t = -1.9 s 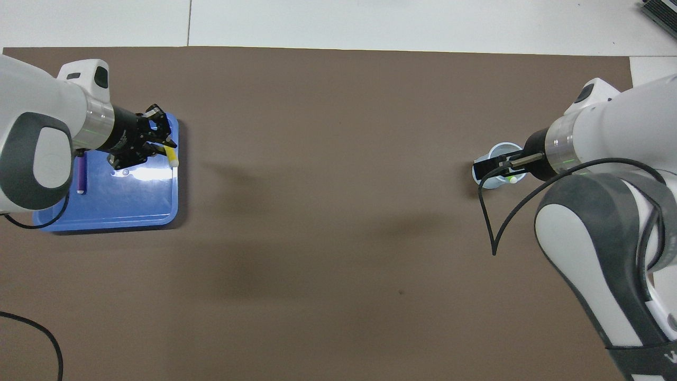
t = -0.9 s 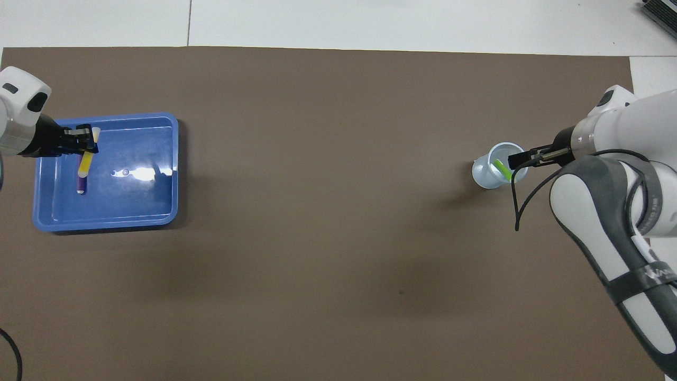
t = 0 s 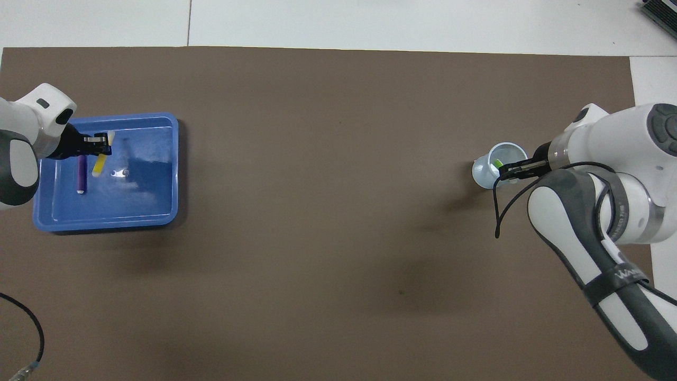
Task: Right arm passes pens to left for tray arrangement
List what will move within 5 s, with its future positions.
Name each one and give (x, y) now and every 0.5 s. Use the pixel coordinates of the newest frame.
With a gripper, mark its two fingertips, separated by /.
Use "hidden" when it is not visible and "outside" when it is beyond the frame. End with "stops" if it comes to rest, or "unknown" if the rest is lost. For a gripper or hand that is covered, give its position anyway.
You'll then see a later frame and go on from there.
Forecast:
green pen: (500, 167) (500, 167) (500, 167) (500, 167) (507, 165) (526, 161) (530, 165) (459, 163) (387, 167) (346, 177) (339, 182)
robot's left gripper: (107, 150)/(100, 151) (98, 155)/(92, 156) (99, 156)/(92, 157) (108, 158)/(89, 161) (118, 150)/(98, 155) (137, 148)/(117, 160) (199, 145)/(179, 166) (256, 142)/(242, 172) (303, 133)/(296, 167) (322, 132)/(318, 167) (328, 142)/(323, 175)
robot's right gripper: (521, 172)/(501, 175) (519, 174)/(502, 177) (516, 177)/(505, 179) (515, 178)/(508, 179) (523, 171)/(515, 173) (555, 168)/(547, 170) (549, 175)/(540, 175) (459, 169)/(452, 166) (382, 179)/(375, 175) (354, 195)/(346, 190) (349, 202)/(341, 198)

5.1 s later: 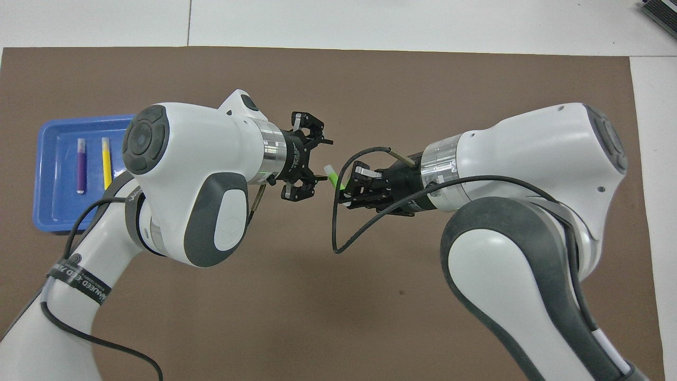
green pen: (338, 183) (333, 185) (332, 185) (332, 189) (331, 189) (296, 178) (245, 166) (195, 169) (146, 167) (126, 165) (130, 160)
robot's left gripper: (332, 152)/(326, 184) (335, 166)/(326, 198) (333, 170)/(325, 199) (330, 181)/(327, 191) (330, 180)/(327, 189) (317, 174)/(313, 183) (254, 160)/(249, 168) (201, 160)/(195, 167) (148, 160)/(140, 165) (129, 160)/(121, 163) (137, 153)/(129, 154)
robot's right gripper: (346, 203)/(338, 199) (343, 204)/(336, 200) (343, 204)/(336, 200) (347, 200)/(339, 195) (351, 202)/(335, 193) (415, 196)/(372, 180) (547, 178)/(504, 172) (606, 179)/(556, 175) (615, 182)/(563, 179) (610, 183)/(558, 181) (609, 183)/(558, 181)

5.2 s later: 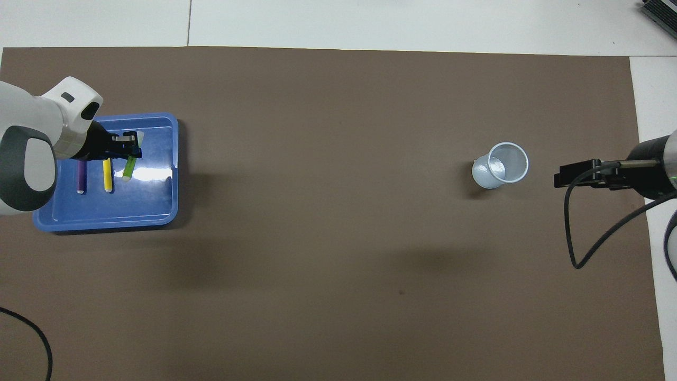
green pen: (132, 158) (135, 155) (140, 155) (159, 155) stops
robot's left gripper: (135, 151)/(128, 153) (142, 147)/(135, 149) (144, 149)/(137, 150) (149, 150)/(135, 153) (144, 146)/(128, 150) (130, 147)/(89, 155) (88, 174)/(38, 183) (78, 194)/(23, 203) (99, 183)/(45, 193) (104, 183)/(51, 193) (107, 185)/(54, 195)
robot's right gripper: (609, 183)/(558, 181) (612, 185)/(561, 182) (611, 185)/(560, 182) (610, 186)/(558, 183) (609, 186)/(558, 183) (613, 189)/(561, 187) (614, 198)/(560, 197) (613, 198)/(560, 197) (613, 198)/(560, 197) stops

